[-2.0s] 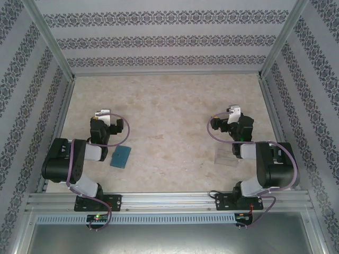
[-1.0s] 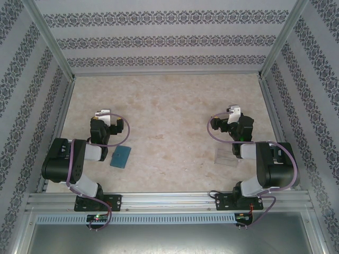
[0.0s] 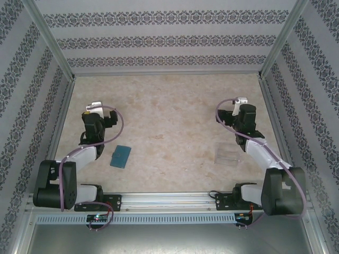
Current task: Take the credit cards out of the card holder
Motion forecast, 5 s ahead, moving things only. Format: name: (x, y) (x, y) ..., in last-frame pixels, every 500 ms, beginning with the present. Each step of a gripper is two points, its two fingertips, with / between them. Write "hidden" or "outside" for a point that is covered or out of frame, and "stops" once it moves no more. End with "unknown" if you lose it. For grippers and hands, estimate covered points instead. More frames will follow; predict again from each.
clear plastic tray: (227, 155) (227, 155) (226, 154) (220, 152) (211, 147) (202, 141) (192, 134) (181, 126) (169, 119) stops
robot's left gripper: (92, 112)/(111, 109) (109, 117)/(125, 110) (159, 138)/(171, 133) (168, 141)/(180, 136) (166, 140)/(178, 134) (155, 133)/(167, 127) (137, 129)/(149, 121) (128, 132)/(140, 125) (127, 135)/(140, 127) (116, 141)/(131, 134) (111, 153)/(129, 148)
robot's right gripper: (220, 110)/(238, 112) (231, 130)/(246, 140) (226, 142)/(238, 157) (220, 145)/(231, 158) (213, 147)/(223, 157) (204, 139)/(214, 148) (187, 122)/(197, 128) (171, 113)/(181, 118) (171, 114)/(181, 119) (172, 108)/(183, 113) (173, 108)/(184, 113)

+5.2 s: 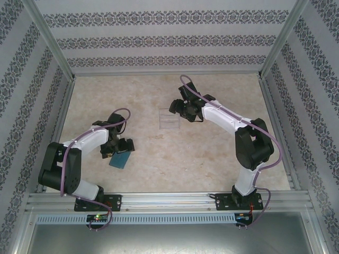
teal card holder: (120, 157) (125, 159) (129, 161) (132, 162) (132, 162) (141, 160) (152, 158) (160, 156) (165, 154) stops
robot's left gripper: (112, 156)/(130, 151) (120, 159)/(138, 156) (124, 161)/(142, 158) (122, 163)/(141, 162) (123, 162)/(142, 162) (126, 162)/(142, 162) (141, 157)/(155, 157) (158, 154)/(172, 154) (157, 153)/(173, 152) (151, 149)/(165, 148) (151, 151)/(160, 150)
robot's right gripper: (173, 110)/(185, 116) (174, 111)/(186, 117) (174, 113)/(186, 118) (174, 114)/(187, 120) (175, 114)/(187, 120) (175, 114)/(188, 120) (185, 118)/(197, 124) (193, 124)/(205, 130) (191, 128)/(204, 134) (182, 138)/(190, 142) (173, 147)/(178, 149)

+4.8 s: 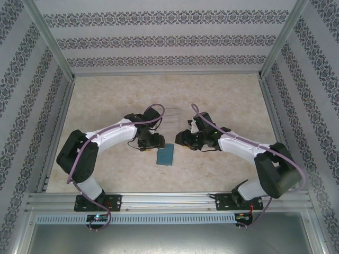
robot's left gripper: (151, 149)/(162, 148) (154, 152)/(162, 150) (157, 153)/(164, 151) (160, 151)/(167, 151) (160, 153)/(166, 153) (159, 153)/(166, 153) (159, 154)/(165, 154) (156, 154)/(165, 155) (158, 153)/(163, 154) (158, 153)/(162, 153) (158, 153)/(159, 152)
robot's right gripper: (175, 142)/(182, 145) (169, 147)/(174, 149) (168, 147)/(172, 148) (168, 148)/(171, 149) (168, 148)/(171, 149) (169, 148)/(171, 149) stops

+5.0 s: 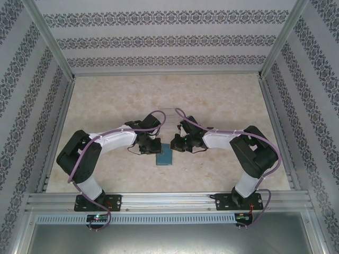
robot's left gripper: (157, 153)/(159, 153) (154, 153)/(158, 153) (158, 151)/(168, 152) (157, 154)/(164, 155) (153, 152)/(159, 153) (146, 154)/(152, 155) (143, 150)/(153, 150) (148, 150)/(159, 150) (150, 151)/(152, 151) (149, 155)/(149, 155) (149, 157)/(149, 157)
robot's right gripper: (171, 148)/(172, 148) (171, 147)/(174, 148) (174, 142)/(179, 144) (178, 143)/(183, 145) (178, 143)/(183, 146) (173, 143)/(178, 145) (171, 143)/(176, 145) (171, 143)/(176, 145) (171, 144)/(177, 145) (163, 147)/(176, 147) (155, 147)/(171, 145)

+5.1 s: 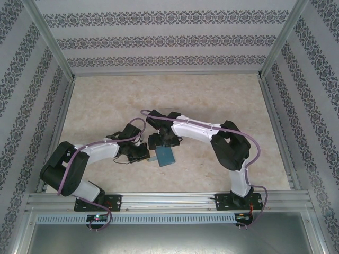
teal card holder: (165, 156) (165, 156) (165, 156) (165, 156) (165, 156) (166, 156) (167, 157) (169, 155) (170, 152) stops
robot's left gripper: (149, 157)/(149, 157) (149, 157)/(149, 157) (149, 157)/(149, 157) (149, 157)/(149, 157) (149, 157)/(149, 157) (149, 156)/(149, 156) (149, 155)/(149, 155) (149, 154)/(149, 154) (150, 148)/(151, 148) (147, 151)/(149, 150) (148, 151)/(149, 151)
robot's right gripper: (155, 148)/(170, 145) (156, 147)/(172, 144) (157, 148)/(172, 144) (157, 146)/(173, 142) (159, 145)/(173, 141) (165, 144)/(177, 142) (178, 145)/(183, 144) (180, 150)/(181, 150) (182, 144)/(183, 144) (180, 145)/(192, 144) (184, 150)/(197, 146)

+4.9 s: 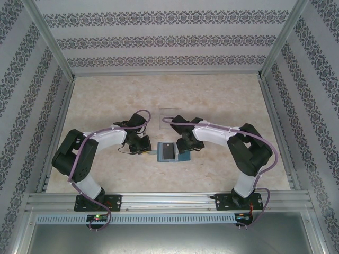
teal card holder: (173, 151) (173, 151) (172, 151) (171, 151) (167, 151) stops
robot's left gripper: (148, 151)/(149, 151) (147, 147)/(150, 146) (154, 138)/(156, 137) (162, 144)/(163, 143) (162, 144)/(163, 144) (162, 147)/(163, 147) (162, 147)/(163, 147) (162, 147)/(163, 147) (162, 150)/(163, 150) (159, 149)/(160, 148) (151, 150)/(151, 150)
robot's right gripper: (185, 150)/(197, 146) (185, 150)/(198, 146) (180, 143)/(191, 140) (183, 145)/(185, 145) (179, 144)/(181, 144) (181, 142)/(190, 141) (166, 140)/(171, 141) (174, 150)/(178, 151) (173, 147)/(176, 149) (168, 146)/(171, 148) (166, 148)/(169, 149)

